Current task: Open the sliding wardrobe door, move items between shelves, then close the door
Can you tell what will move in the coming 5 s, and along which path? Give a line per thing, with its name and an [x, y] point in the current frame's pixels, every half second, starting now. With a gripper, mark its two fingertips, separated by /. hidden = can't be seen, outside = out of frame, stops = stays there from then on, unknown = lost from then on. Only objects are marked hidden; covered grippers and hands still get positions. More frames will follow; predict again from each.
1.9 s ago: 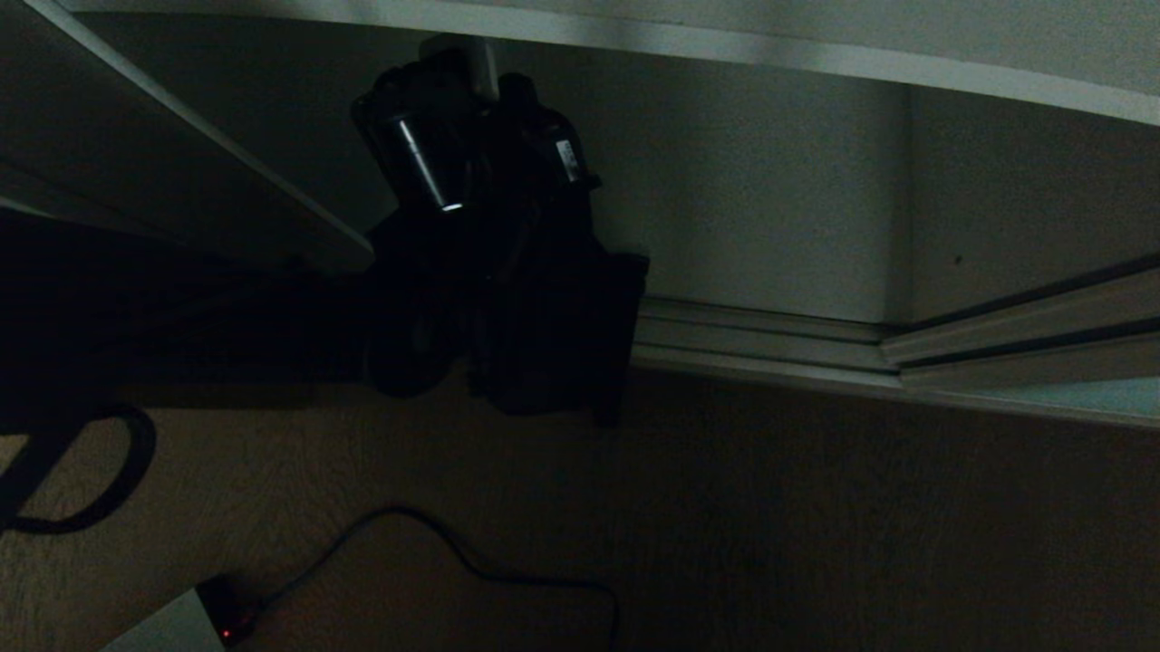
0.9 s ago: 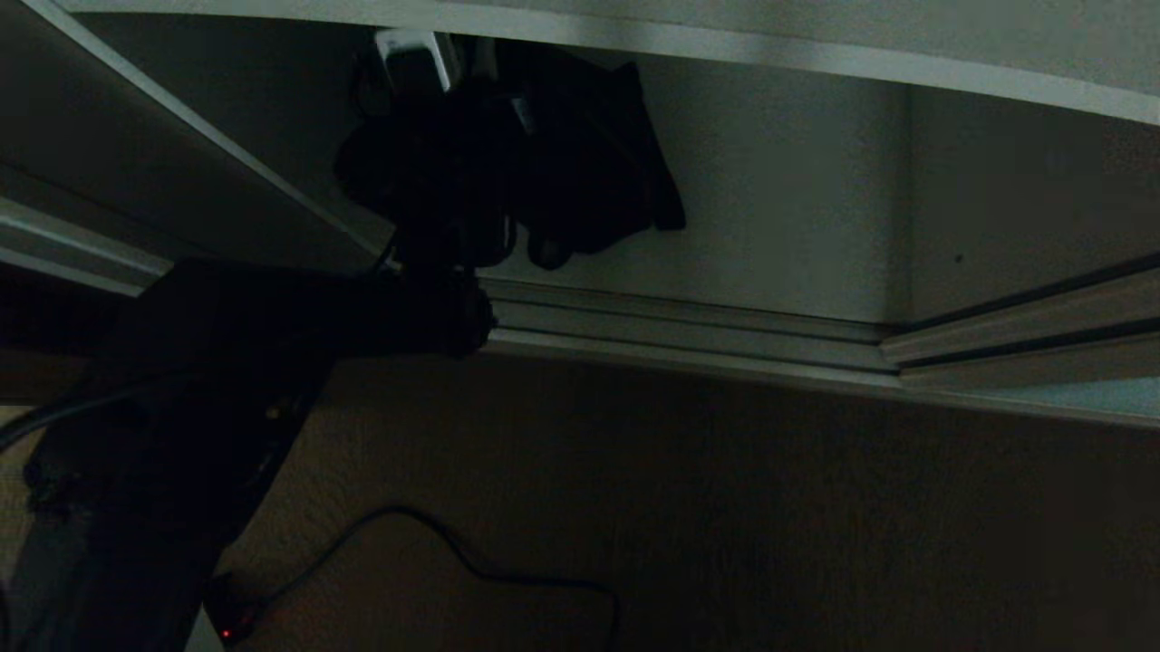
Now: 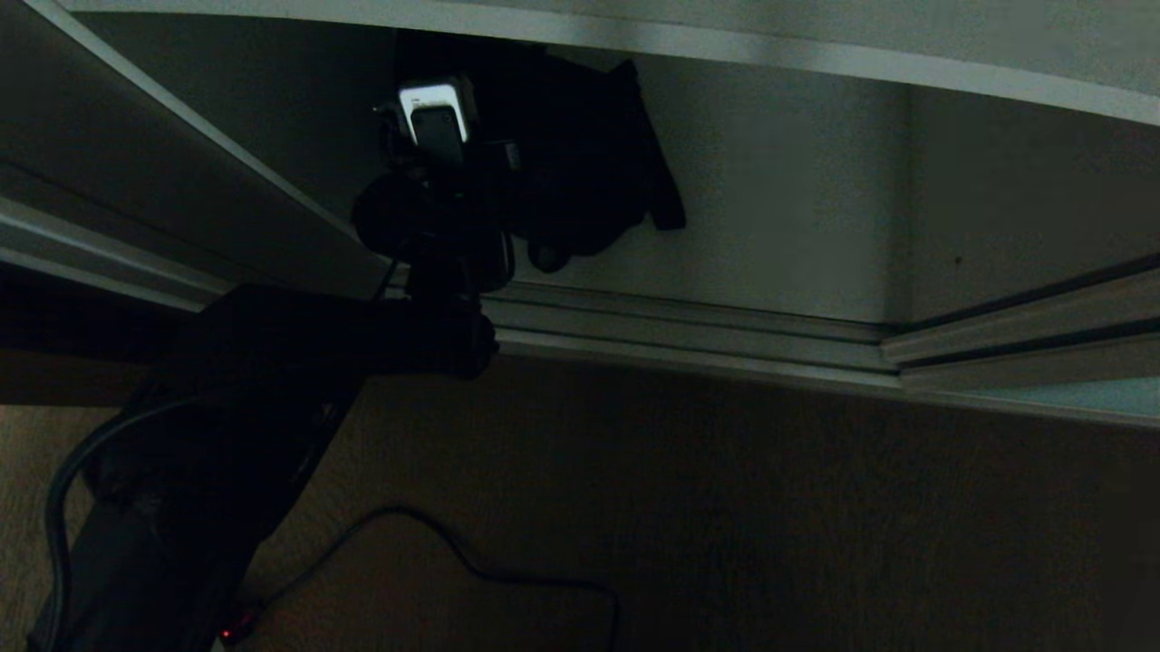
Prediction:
black bag: [518, 150] [518, 150] [518, 150] [518, 150] [518, 150] [518, 150] [518, 149] [517, 136] [517, 127] stops
pale blue sliding wardrobe door: [1073, 375] [1073, 375] [1073, 375] [1073, 375] [1073, 375] [1073, 375] [1073, 373] [1071, 356] [1069, 344] stops
robot's left gripper: [447, 67]/[453, 66] [432, 72]/[487, 69] [418, 55]/[507, 53] [407, 31]/[513, 30] [419, 45]/[526, 46] [414, 40]/[525, 47] [440, 90]/[545, 105] [441, 93]/[546, 109] [446, 92]/[553, 109] [464, 97]/[532, 107] [489, 115]/[491, 115]

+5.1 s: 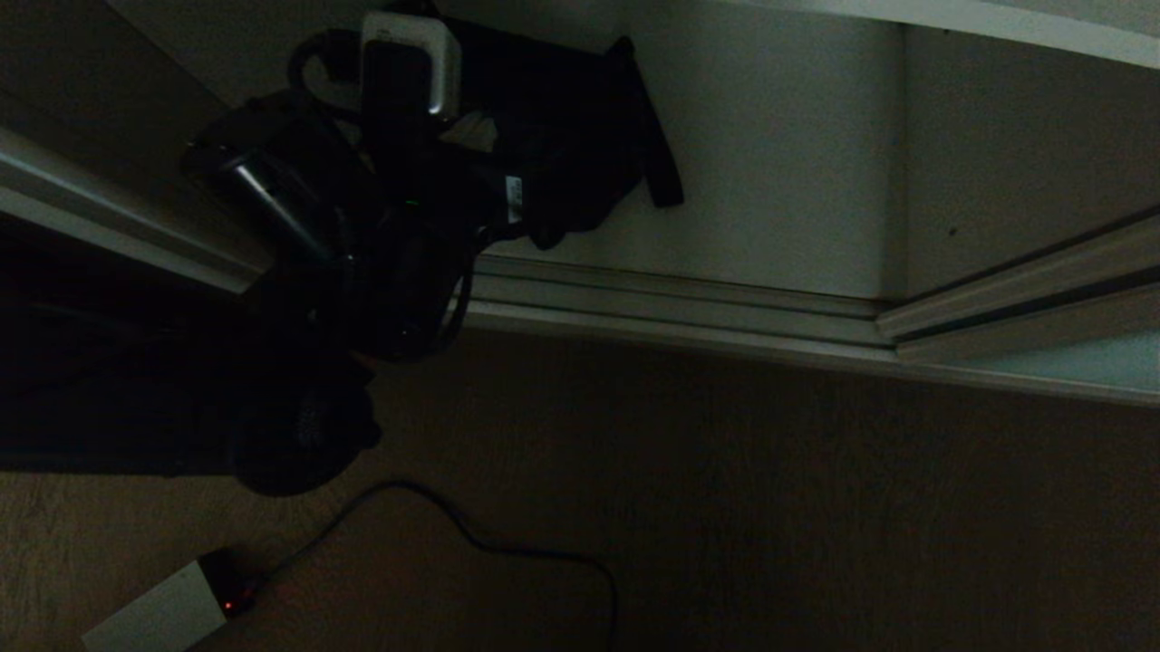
robot's left gripper: [476, 106]/[478, 106] [377, 45]/[379, 46] outside [89, 30]/[92, 30] outside outside [49, 622]/[52, 622] outside outside outside outside

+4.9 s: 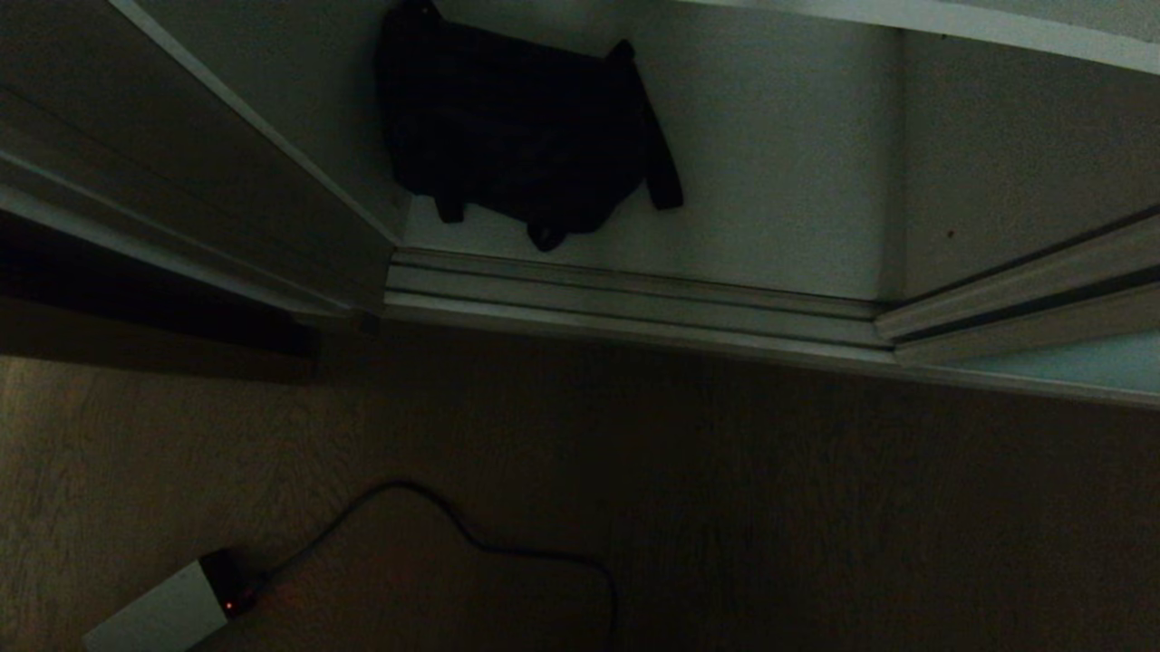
black bag: [517, 127] [517, 127] [522, 141] [529, 174] [538, 219] [546, 259] [550, 296] [553, 321] stops
pale blue sliding wardrobe door: [1069, 344] [1069, 344] [1067, 348] [1062, 353] [1056, 360] [1052, 367] stops

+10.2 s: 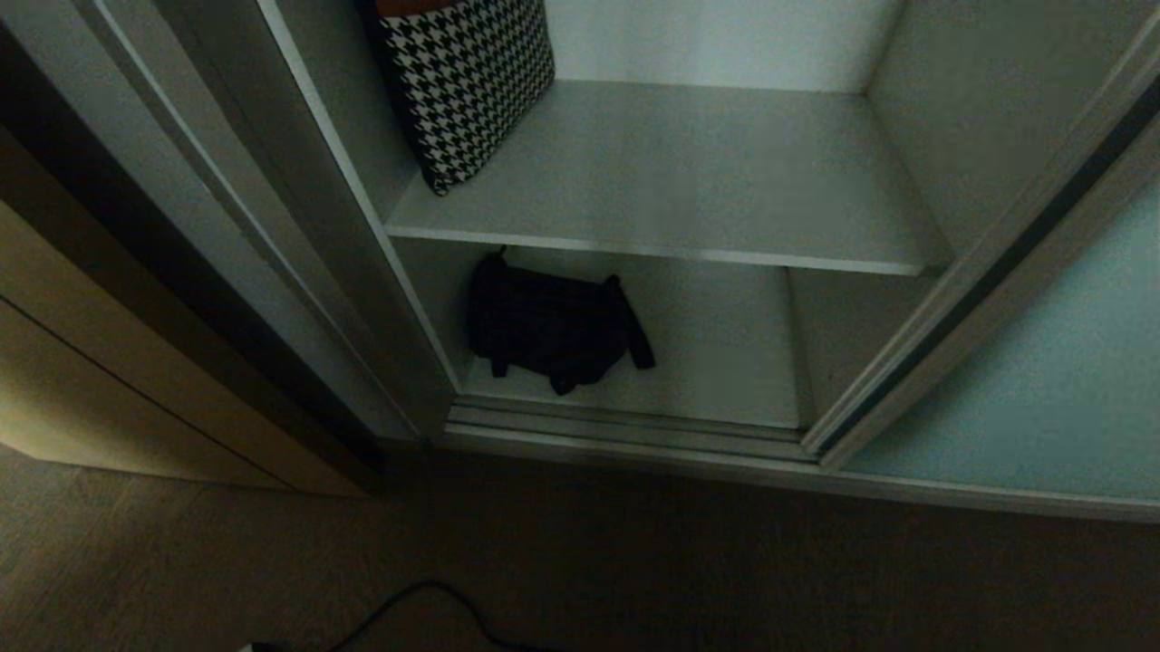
pale blue sliding wardrobe door: [1046, 369] [1046, 369] [1046, 369] [1046, 369] [1046, 369] [1046, 369] [1046, 369] [1046, 368] [1043, 359] [1038, 338] [1015, 293]
robot's right gripper: outside outside outside outside outside outside outside outside outside [1156, 104]/[1157, 105] [1044, 91]/[1045, 92]

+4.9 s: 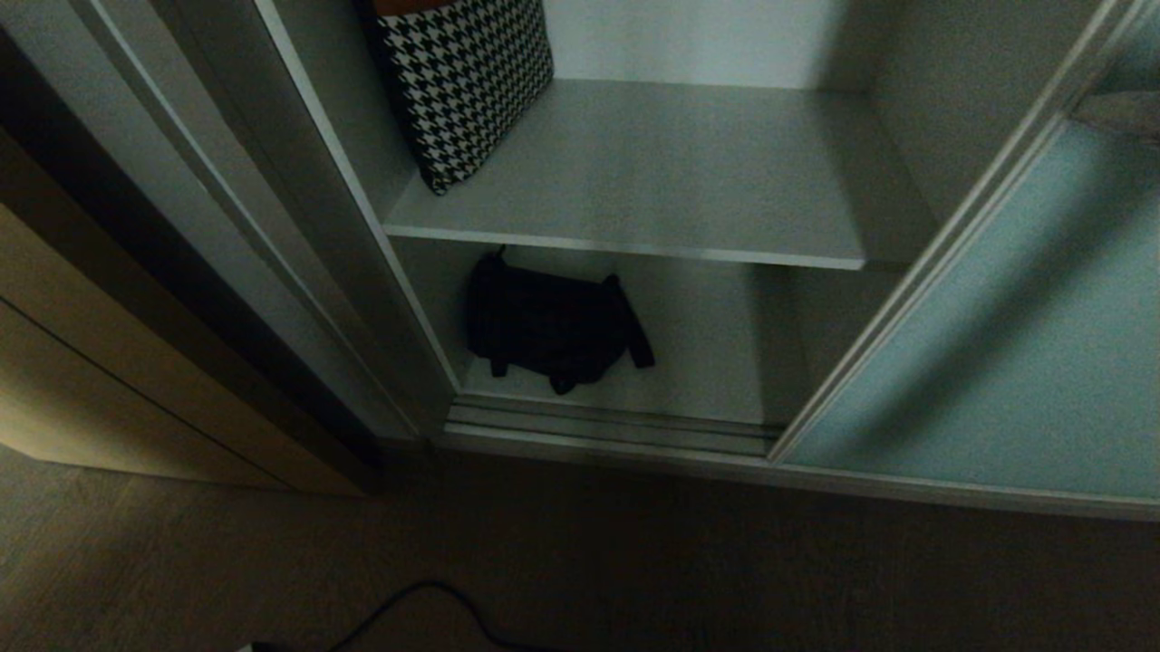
pale blue sliding wardrobe door: [1024, 304] [993, 273] [965, 260] [945, 254] [935, 252] stops
robot's right gripper: [1085, 92]/[1086, 94] [994, 113]/[995, 114] [1088, 88]/[1089, 90] [1110, 93]/[1111, 94] outside outside outside outside outside [1139, 86]/[1141, 87] [1079, 99]/[1080, 100]

